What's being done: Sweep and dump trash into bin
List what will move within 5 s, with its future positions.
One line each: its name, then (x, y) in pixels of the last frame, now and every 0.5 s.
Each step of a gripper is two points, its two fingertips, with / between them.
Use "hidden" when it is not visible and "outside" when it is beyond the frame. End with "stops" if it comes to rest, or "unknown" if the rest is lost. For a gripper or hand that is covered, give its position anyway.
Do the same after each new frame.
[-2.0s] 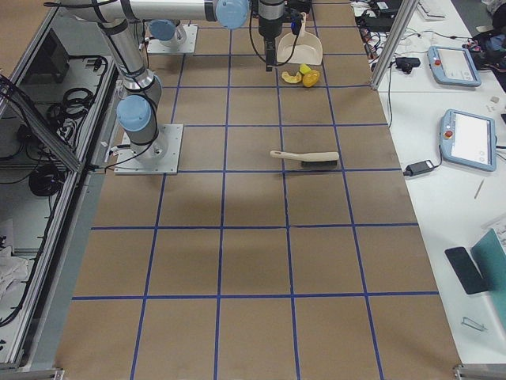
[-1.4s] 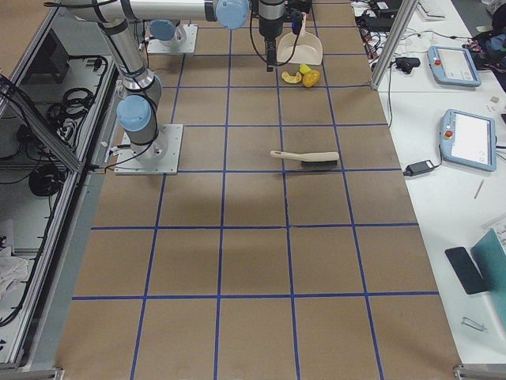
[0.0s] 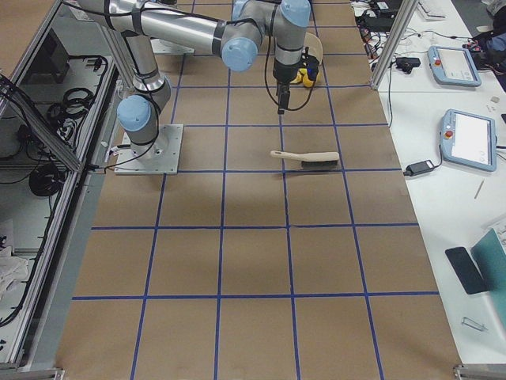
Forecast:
beige hand brush with black bristles: (307, 158) (307, 158) (307, 158) (307, 158) (307, 158) (307, 158) (307, 158) (307, 158) (307, 158) (308, 152) (311, 144)
robot's left gripper: outside (306, 6)/(290, 8) (309, 11)/(293, 11) (310, 15)/(293, 15) (309, 18)/(293, 18) (309, 22)/(294, 22) (309, 24)/(295, 24) (306, 25)/(297, 25) stops
robot's right gripper: (279, 99)/(281, 116) (281, 125)/(283, 143) (283, 140)/(286, 158) (283, 146)/(286, 163) (282, 148)/(284, 165) (282, 150)/(284, 165) (282, 153)/(283, 165) (282, 153)/(284, 164) (282, 155)/(283, 162) (282, 156)/(283, 161) (285, 143)/(286, 148)

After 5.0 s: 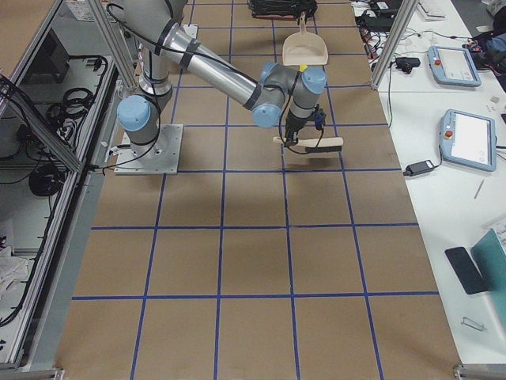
beige hand brush with black bristles: (311, 144) (311, 113) (306, 100) (301, 90) (296, 82) (292, 77) (291, 69) (289, 61) (290, 56) (291, 50) (292, 45)
curved croissant piece: hidden hidden hidden hidden (291, 77) (291, 72) (292, 65) (294, 57) stops
small yellow sponge: (305, 69) hidden hidden hidden (305, 69) (305, 67) (307, 61) (308, 55) stops
orange-yellow lumpy toy food: hidden hidden hidden hidden (311, 77) (312, 75) (315, 71) (318, 66) stops
robot's right gripper: (286, 142)/(286, 147) (288, 110)/(288, 115) (282, 95)/(282, 99) (279, 85)/(279, 89) (274, 78)/(273, 81) (269, 73)/(268, 77) (267, 65)/(266, 69) (268, 55)/(267, 59) (266, 46)/(265, 50) (265, 37)/(265, 41) (270, 40)/(269, 44)

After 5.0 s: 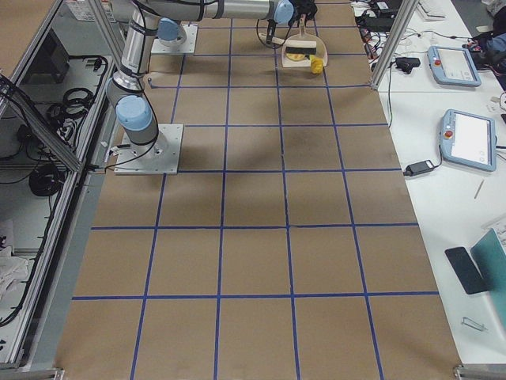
beige hand brush with black bristles: (293, 45) (297, 54) (302, 63) (307, 71) (304, 66) (301, 60) (300, 56) (300, 52) (302, 53) (309, 70) (312, 96)
small yellow sponge: (310, 55) (310, 55) (310, 55) (310, 55) (310, 52) (309, 49) (309, 49) (309, 48) (309, 47) (310, 46) (309, 38)
orange-yellow lumpy toy food: (317, 66) (317, 65) (317, 65) (316, 65) (317, 61) (317, 57) (316, 57) (316, 56) (316, 56) (316, 54) hidden
robot's right gripper: (270, 41)/(269, 44) (280, 55)/(279, 58) (286, 65)/(286, 68) (287, 71)/(287, 75) (284, 69)/(283, 72) (279, 60)/(278, 63) (277, 50)/(276, 53) (275, 45)/(274, 49) (280, 48)/(279, 51) (288, 63)/(287, 66) (287, 92)/(287, 96)

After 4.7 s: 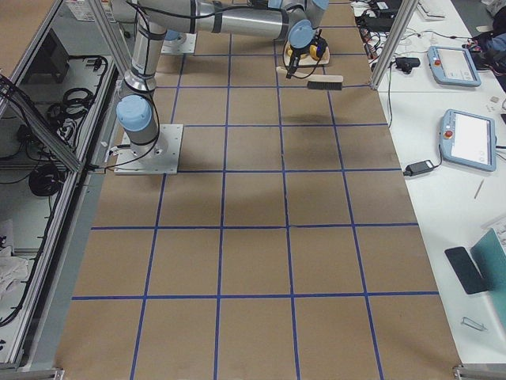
beige hand brush with black bristles: (313, 79) (311, 112) (311, 129) (311, 144) (311, 154) (310, 155) (310, 156) (308, 157) stops
beige dustpan: (306, 47) (306, 33) hidden hidden hidden hidden hidden hidden hidden hidden hidden
small yellow sponge: (311, 46) (308, 30) hidden hidden hidden hidden hidden hidden hidden hidden hidden
robot's left gripper: (305, 25)/(300, 25) (304, 16)/(298, 17) outside outside outside outside outside outside outside outside outside
robot's right gripper: (289, 75)/(288, 79) (285, 106)/(285, 109) (284, 126)/(284, 131) (284, 144)/(284, 149) (284, 151)/(285, 156) (285, 153)/(285, 158) (284, 154)/(285, 159) (283, 155)/(283, 160) (283, 155)/(283, 160) (285, 150)/(286, 164) (296, 142)/(298, 160)

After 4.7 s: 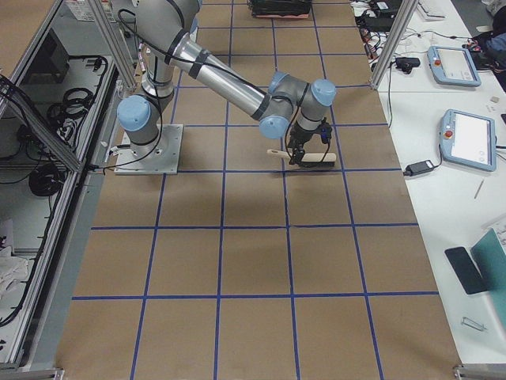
beige dustpan: hidden hidden hidden hidden hidden hidden (304, 5) (308, 25) (308, 34) (305, 40) (303, 43)
robot's left gripper: outside outside outside outside outside outside outside (309, 4)/(303, 4) (307, 18)/(301, 18) stops
robot's right gripper: (290, 148)/(291, 164) (298, 135)/(300, 152) (295, 107)/(295, 123) (293, 87)/(294, 104) (283, 62)/(283, 79) (270, 57)/(271, 75) (270, 58)/(270, 76) (269, 63)/(269, 79) stops

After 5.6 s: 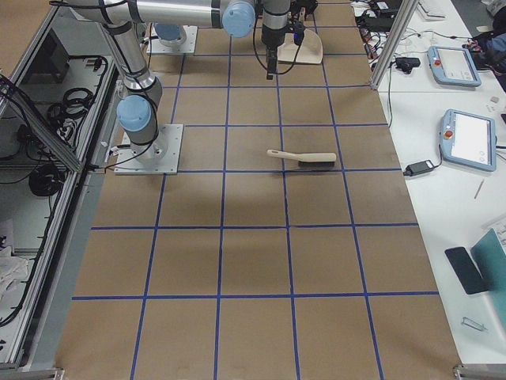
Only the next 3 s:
robot's left gripper: (305, 21)/(299, 21) (308, 19)/(298, 19) (312, 0)/(301, 2) outside outside outside outside

